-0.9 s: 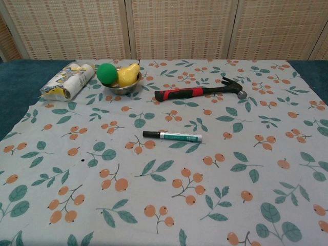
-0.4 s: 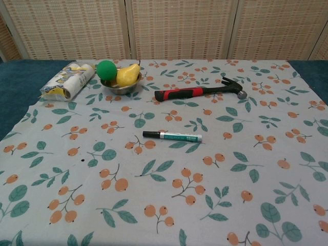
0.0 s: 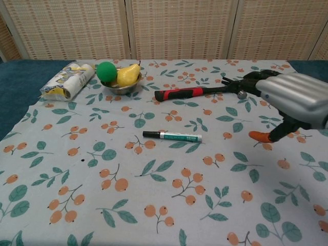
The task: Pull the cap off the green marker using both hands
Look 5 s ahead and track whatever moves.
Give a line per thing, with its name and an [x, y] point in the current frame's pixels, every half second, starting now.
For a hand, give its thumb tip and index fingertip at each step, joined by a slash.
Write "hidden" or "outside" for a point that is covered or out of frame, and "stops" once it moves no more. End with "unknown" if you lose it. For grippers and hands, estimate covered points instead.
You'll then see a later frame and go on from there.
green and white marker: [180, 137] [180, 137] [180, 137] [180, 137] [177, 130] [171, 122] [173, 119] [173, 119] [172, 116] [167, 114] [163, 117]
black marker cap: [151, 135] [151, 135] [151, 135] [152, 138] [148, 131] [138, 123] [138, 120] [137, 120] [136, 117] [130, 116] [127, 115]
left robot hand: outside outside outside outside outside [11, 140]/[35, 107] [63, 132]/[81, 107] [98, 126]/[109, 107] [105, 127]/[114, 110] [119, 129]/[126, 112] [127, 124]/[130, 111]
right robot hand: [250, 134]/[227, 89] [199, 140]/[183, 115] [184, 140]/[176, 126] [182, 140]/[178, 131] [179, 134]/[176, 126] [174, 126]/[170, 117] [175, 124]/[171, 115] [175, 124]/[171, 115] [174, 121]/[170, 112] [168, 119]/[165, 109] [166, 124]/[162, 113]

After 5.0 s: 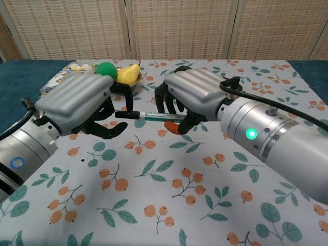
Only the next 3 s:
green and white marker: [163, 117] [161, 119] [161, 118] [177, 116] [190, 137] [185, 150] [186, 150]
black marker cap: [127, 115] [124, 119] [124, 116] [112, 113] [111, 132] [125, 142] [127, 144]
left robot hand: [127, 124]/[130, 111] [128, 125]/[128, 115] [128, 121]/[128, 112] [116, 118]/[116, 109] [111, 135]/[113, 125] [92, 136]/[105, 111] [34, 127]/[54, 81]
right robot hand: [166, 124]/[162, 113] [163, 124]/[160, 114] [164, 124]/[160, 113] [182, 122]/[179, 112] [196, 141]/[193, 131] [212, 147]/[203, 125] [288, 135]/[255, 85]

